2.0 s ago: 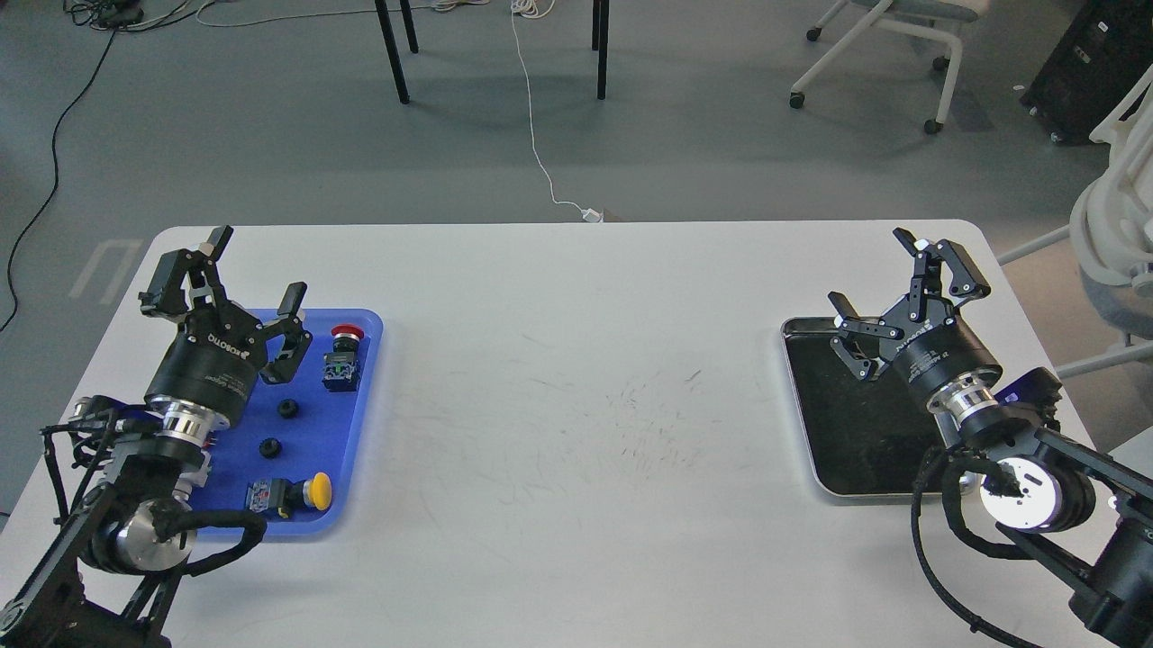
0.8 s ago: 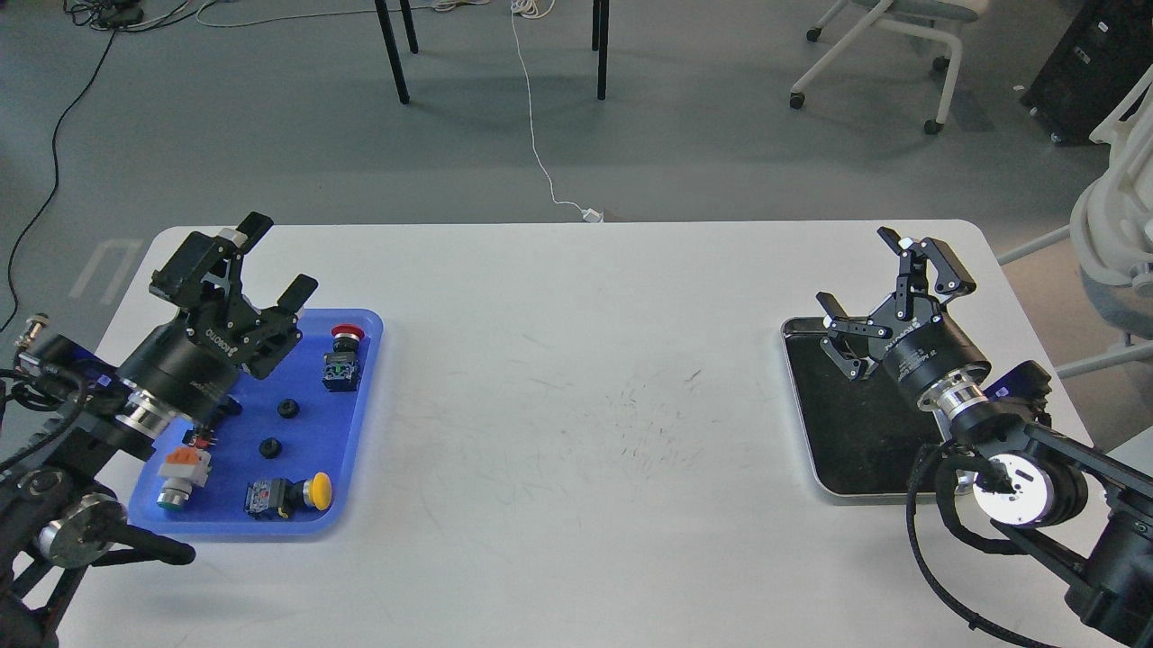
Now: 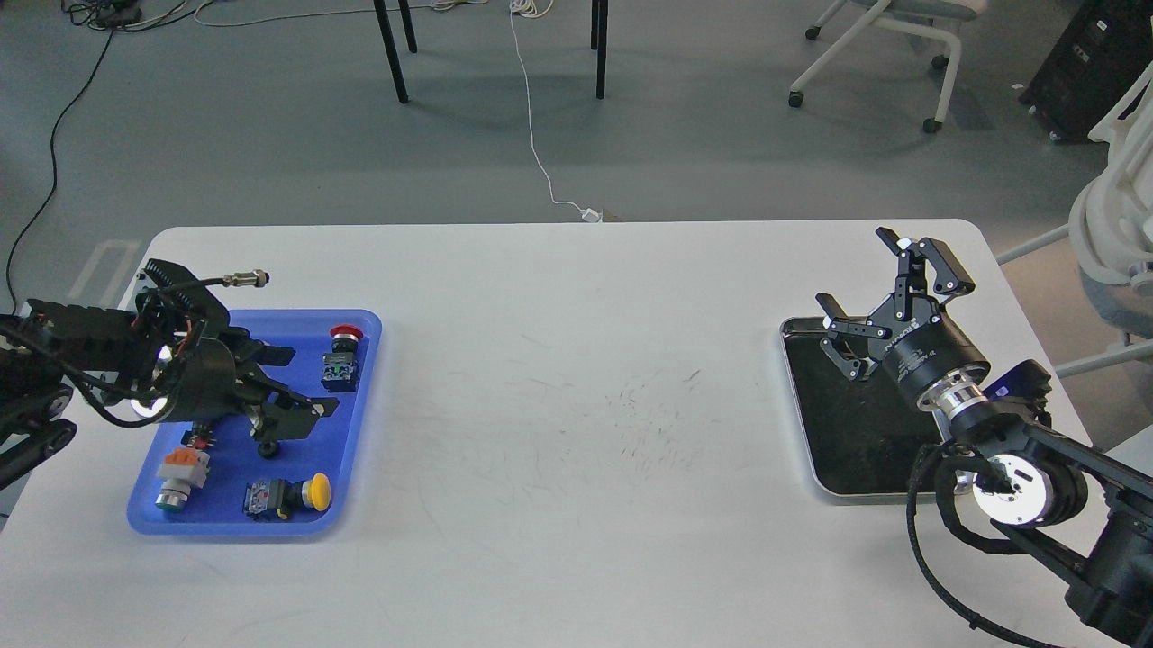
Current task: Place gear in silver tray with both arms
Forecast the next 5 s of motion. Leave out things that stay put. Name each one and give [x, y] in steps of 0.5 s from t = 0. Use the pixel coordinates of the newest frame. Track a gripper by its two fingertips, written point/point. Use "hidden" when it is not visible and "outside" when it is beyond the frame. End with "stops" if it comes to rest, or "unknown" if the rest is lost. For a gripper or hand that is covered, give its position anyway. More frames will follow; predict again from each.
small black gear: hidden [288, 409] [288, 409] [288, 409] hidden hidden hidden hidden hidden hidden [631, 459]
robot's left gripper: [334, 403]/[294, 362] [324, 414]/[289, 384] [301, 414]/[284, 400] [299, 410]/[294, 406] [345, 302]/[340, 296] [569, 351]/[566, 344] [679, 429]/[676, 420] [637, 416]/[634, 408] [655, 435]/[652, 426] [645, 485]/[630, 433] [724, 421]/[685, 368]
robot's right gripper: [880, 230]/[824, 290] [880, 230]/[823, 289] [883, 228]/[826, 288] [883, 228]/[826, 288] [885, 226]/[827, 285] [892, 203]/[834, 264] [921, 135]/[861, 204] [788, 60]/[760, 141] [797, 82]/[770, 159] [799, 101]/[774, 176] [835, 112]/[807, 187]

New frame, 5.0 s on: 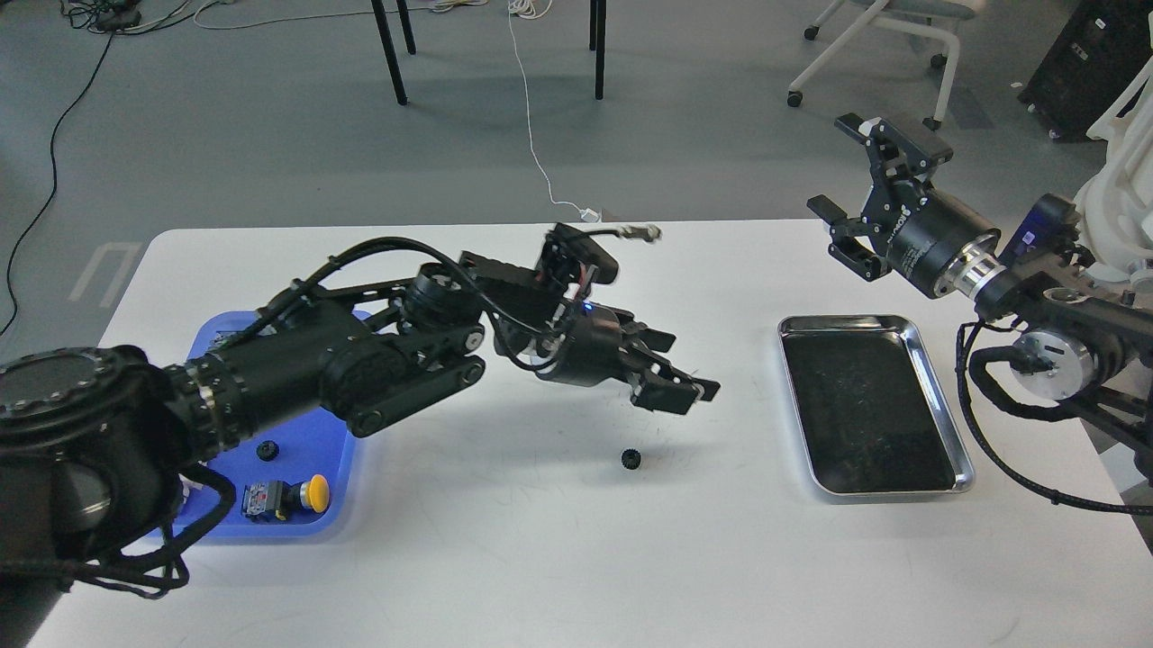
small black gear: [631, 459] [634, 459] [634, 459] hidden [634, 459] [634, 459] [632, 454] hidden hidden [858, 380] [858, 380]
robot's left gripper: [722, 411]/[681, 361] [437, 214]/[443, 265] [262, 216]/[317, 272] [265, 215]/[321, 271] [277, 215]/[331, 272] [275, 215]/[330, 272] [279, 217]/[334, 274] [286, 218]/[340, 276] [296, 221]/[350, 278] [293, 221]/[347, 278] [268, 193]/[323, 253]
robot's right gripper: [837, 115]/[809, 190] [774, 244]/[785, 295] [660, 421]/[699, 378] [623, 476]/[637, 412] [623, 486]/[632, 442] [630, 471]/[635, 449] [630, 463]/[633, 451] [745, 357]/[749, 347] [860, 359]/[866, 349] [848, 393]/[874, 350] [751, 310]/[798, 286]

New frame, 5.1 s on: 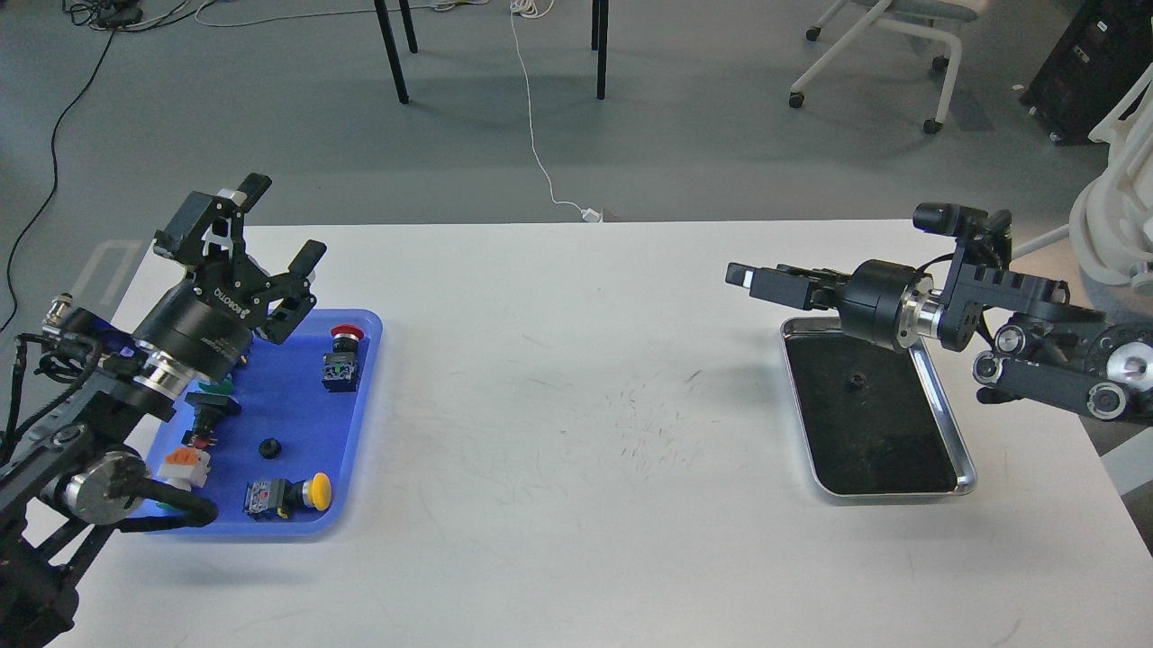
robot's left gripper: [261, 181]/[316, 242] [319, 341]/[274, 336] [294, 449]/[262, 418] [303, 452]/[276, 425] [295, 462]/[268, 436] [288, 458]/[274, 445] [289, 432]/[285, 428] [481, 340]/[477, 333] [655, 429]/[653, 421] [677, 440]/[674, 433] [658, 441]/[654, 433]
robot's right gripper: [730, 275]/[774, 277] [745, 204]/[733, 263] [745, 205]/[733, 264] [745, 202]/[733, 260] [746, 202]/[734, 261] [744, 204]/[733, 262] [744, 202]/[732, 261] [749, 185]/[736, 245] [739, 79]/[721, 149] [706, 82]/[692, 151] [702, 91]/[689, 160]

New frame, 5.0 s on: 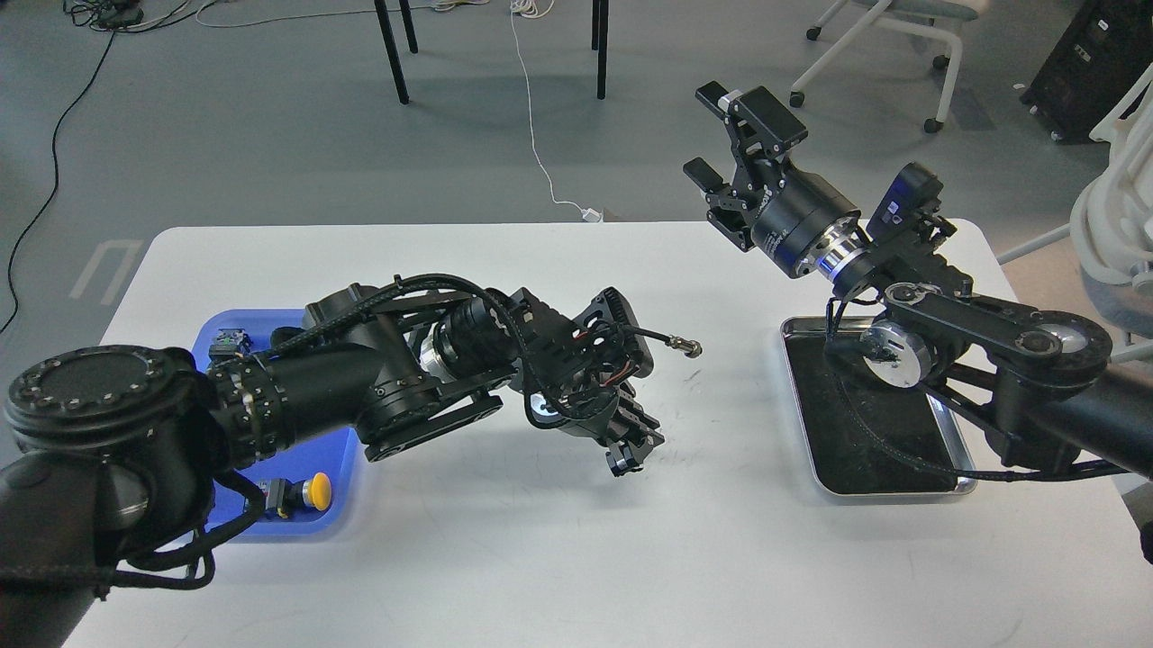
robot's left gripper: [657, 441]/[654, 432] [642, 442]/[636, 427] [650, 462]/[626, 397] [671, 456]/[646, 395] [666, 428]/[661, 415] [677, 450]/[648, 386] [706, 444]/[671, 385] [606, 231]/[578, 266] [364, 178]/[401, 240] [301, 180]/[352, 240] [302, 174]/[354, 234]
robot's right gripper: [702, 91]/[689, 160] [707, 92]/[694, 161] [709, 92]/[696, 161] [712, 91]/[698, 160] [713, 94]/[700, 163] [712, 96]/[698, 164] [726, 102]/[714, 170] [750, 239]/[775, 271] [711, 382]/[754, 359] [654, 421]/[685, 378] [644, 424]/[664, 387]

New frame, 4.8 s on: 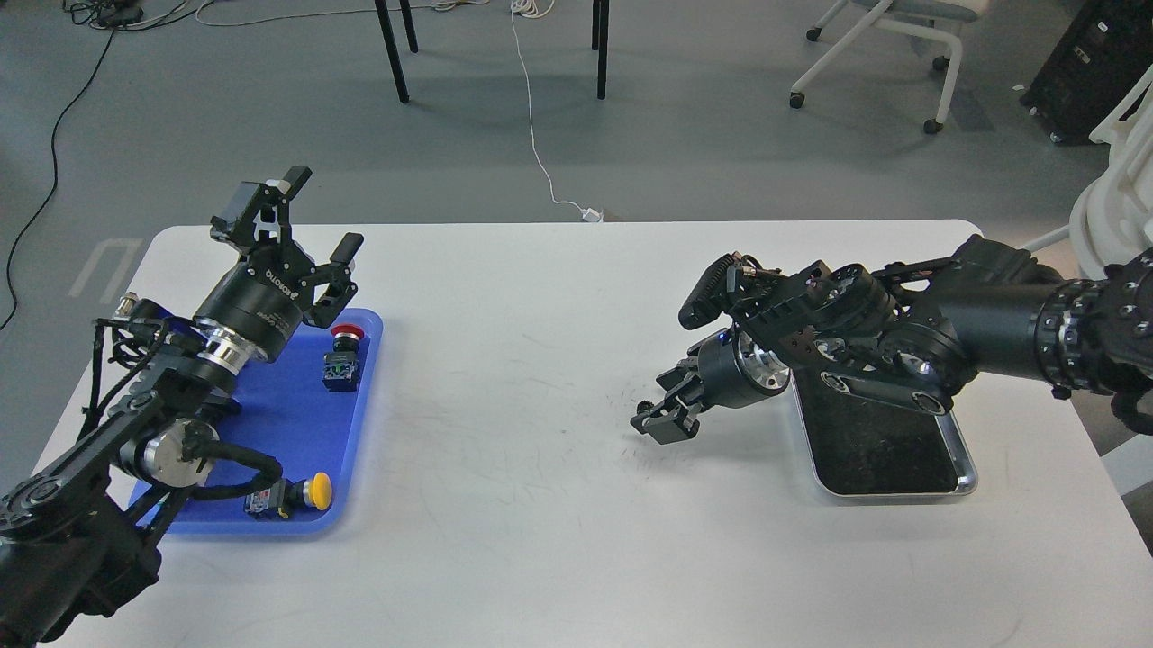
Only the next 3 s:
small black gear: [645, 410] [645, 410] [645, 409] hidden hidden hidden [863, 432]
robot's left gripper: [302, 174]/[354, 234] [302, 172]/[355, 232] [302, 177]/[355, 237] [305, 177]/[358, 238] [315, 180]/[367, 241] [326, 180]/[378, 240] [326, 180]/[378, 241]
robot's right gripper: [640, 426]/[663, 388] [642, 423]/[657, 396] [646, 418]/[651, 408] [677, 376]/[682, 367] [850, 385]/[858, 378] [868, 444]/[879, 435] [832, 419]/[875, 386]

